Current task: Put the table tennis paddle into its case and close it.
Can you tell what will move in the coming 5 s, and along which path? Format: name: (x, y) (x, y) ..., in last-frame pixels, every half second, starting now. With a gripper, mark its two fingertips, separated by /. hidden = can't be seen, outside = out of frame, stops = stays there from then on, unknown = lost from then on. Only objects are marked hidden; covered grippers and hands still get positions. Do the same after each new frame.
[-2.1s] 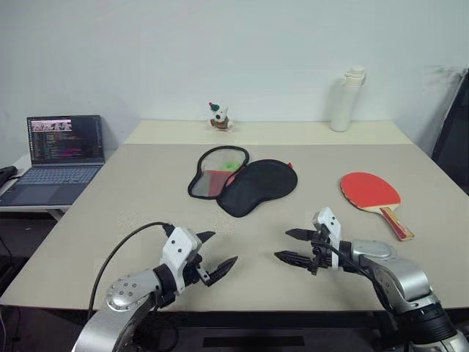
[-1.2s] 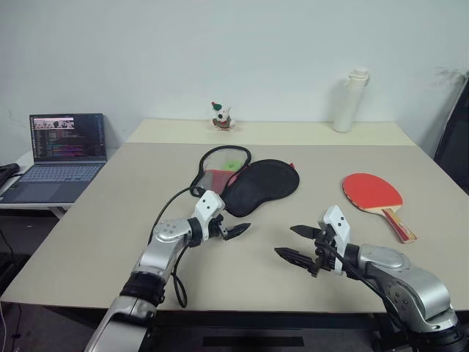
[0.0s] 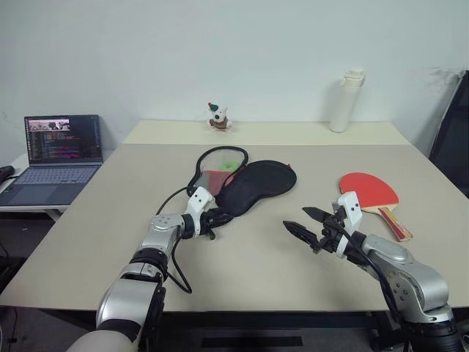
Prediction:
black and red paddle case: (243, 180) (243, 180) (243, 180) (242, 180) (240, 179) (252, 184) (267, 191) (267, 191) (267, 190) (264, 192) (269, 205)
green ring zipper pull: (232, 166) (232, 166) (232, 166) (232, 166) (232, 166) (236, 168) (242, 172) (241, 172) (242, 172) (240, 172) (242, 177)
left gripper: (228, 210)/(234, 216) (239, 214)/(241, 217) (251, 212)/(256, 218) (239, 202)/(253, 216) (239, 203)/(245, 209) (258, 210)/(261, 213) (269, 217)/(275, 226) (234, 210)/(245, 225) (214, 207)/(228, 219) (228, 206)/(240, 219) (243, 205)/(254, 221)
right gripper: (302, 208)/(283, 221) (304, 215)/(286, 229) (306, 219)/(288, 233) (306, 219)/(287, 233) (307, 219)/(288, 233) (310, 219)/(291, 234) (314, 217)/(295, 230) (311, 215)/(291, 221) (287, 211)/(270, 218) (269, 215)/(261, 221) (282, 234)/(280, 237)

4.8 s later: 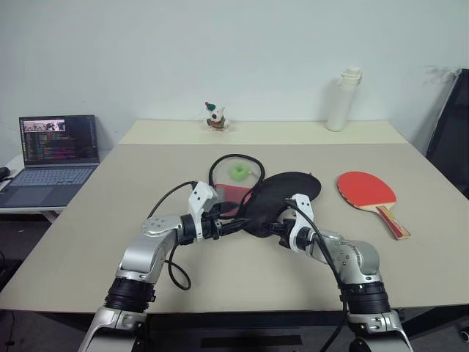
red table tennis paddle: (373, 198) (373, 198) (373, 198) (373, 198) (373, 198) (373, 198) (373, 198) (371, 195) (380, 163) (343, 157) (311, 178)
black and red paddle case: (262, 194) (278, 221) (283, 211) (288, 206) stops
green ring zipper pull: (240, 172) (245, 186) (249, 188) (252, 189) stops
left gripper: (240, 205)/(251, 219) (247, 206)/(257, 224) (235, 218)/(244, 237) (235, 220)/(244, 239) (238, 221)/(246, 241) (243, 221)/(251, 241) (245, 221)/(253, 241) (245, 221)/(253, 241) (243, 223)/(250, 243) stops
right gripper: (265, 222)/(262, 225) (308, 252)/(306, 254) (325, 232)/(324, 235) (330, 228)/(328, 230) (349, 213)/(340, 226) (377, 197)/(361, 216) (387, 190)/(371, 214) (381, 197)/(372, 212) (387, 178)/(382, 185) (348, 175)/(343, 181) (317, 194)/(311, 199)

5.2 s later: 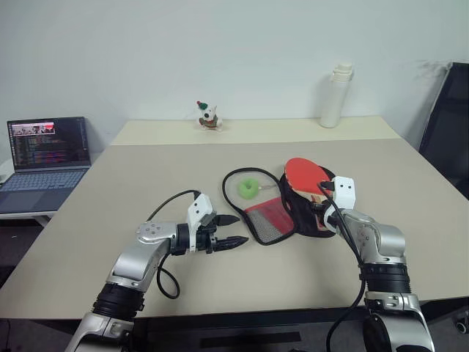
red table tennis paddle: (309, 186) (310, 187) (313, 188) (315, 189) (315, 192) (315, 192) (319, 192) (324, 193) (320, 192) (320, 192) (314, 192)
black and red paddle case: (288, 204) (288, 204) (288, 204) (288, 204) (288, 204) (288, 204) (288, 204) (314, 197) (319, 199) (317, 199) (314, 199)
left gripper: (240, 219)/(249, 238) (240, 208)/(249, 227) (240, 203)/(249, 222) (240, 199)/(249, 217) (238, 200)/(246, 216) (228, 209)/(229, 211) (237, 207)/(239, 209) (281, 172)/(282, 176) (317, 157)/(320, 160) (261, 183)/(262, 186) (252, 185)/(253, 187)
right gripper: (315, 201)/(310, 206) (316, 204)/(311, 209) (318, 205)/(313, 210) (320, 205)/(314, 211) (326, 201)/(314, 211) (339, 194)/(316, 204) (342, 198)/(320, 209) (376, 204)/(352, 213) (404, 202)/(376, 210) (363, 179)/(341, 196) (352, 187)/(328, 206)

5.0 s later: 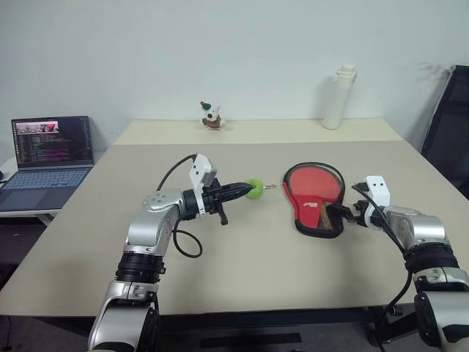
red table tennis paddle: (314, 192) (306, 192) (293, 195) (272, 215) (278, 238) (280, 241) stops
black and red paddle case: (314, 199) (306, 198) (293, 200) (272, 223) (278, 248) (281, 252) stops
green ring zipper pull: (254, 188) (247, 189) (239, 192) (227, 201) (229, 204) (229, 205) (229, 205) (229, 204) (229, 204) (228, 202) (229, 199)
left gripper: (252, 185)/(253, 187) (246, 194)/(247, 197) (239, 210)/(239, 213) (230, 241)/(230, 244) (231, 254)/(232, 258) (232, 256)/(233, 259) (234, 251)/(235, 254) (231, 229)/(236, 235) (227, 209)/(238, 219) (228, 201)/(237, 209) (232, 202)/(235, 204)
right gripper: (352, 187)/(328, 206) (330, 195)/(315, 207) (305, 207)/(300, 213) (282, 233)/(278, 236) (293, 259)/(289, 262) (299, 263)/(295, 267) (308, 264)/(305, 267) (321, 245)/(313, 248) (319, 232)/(306, 237) (304, 217)/(288, 227) (274, 216)/(258, 228)

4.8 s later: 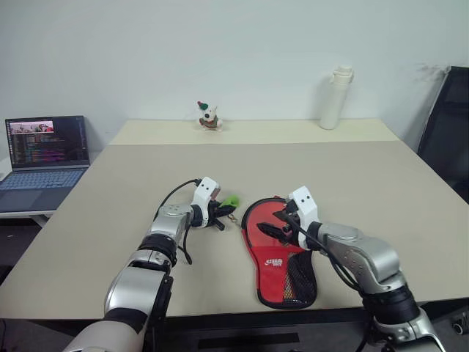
green ring zipper pull: (229, 202) (229, 194) hidden hidden hidden hidden (302, 203) stops
left gripper: (232, 205)/(236, 208) (232, 197)/(234, 199) (247, 180)/(249, 183) (287, 197)/(289, 200) (307, 206)/(308, 209) (317, 197)/(311, 222) (275, 162)/(293, 177) (275, 204)/(283, 230) (287, 227)/(292, 256) stops
right gripper: (273, 213)/(256, 224) (276, 221)/(259, 233) (275, 228)/(258, 241) (273, 236)/(255, 251) (271, 239)/(254, 254) (267, 239)/(250, 254) (275, 243)/(260, 258) (314, 208)/(298, 219) (320, 191)/(305, 203) (311, 193)/(296, 206) (306, 197)/(296, 205)

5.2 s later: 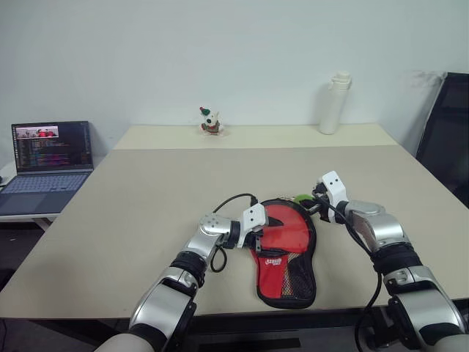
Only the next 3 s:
red table tennis paddle: (280, 241) (284, 244) (288, 248) (293, 250) stops
black and red paddle case: (282, 252) (285, 255) (290, 258) (294, 260) stops
green ring zipper pull: (305, 202) (322, 211) (339, 237) (343, 312) (334, 339) (331, 333) (339, 334)
left gripper: (284, 224)/(289, 253) (287, 228)/(291, 257) (289, 232)/(293, 261) (290, 233)/(296, 262) (294, 233)/(300, 262) stops
right gripper: (306, 199)/(299, 203) (321, 209)/(318, 212) (338, 235)/(335, 238) (341, 313)/(336, 317) (339, 340)/(334, 348) (333, 322)/(325, 341) (333, 293)/(325, 318)

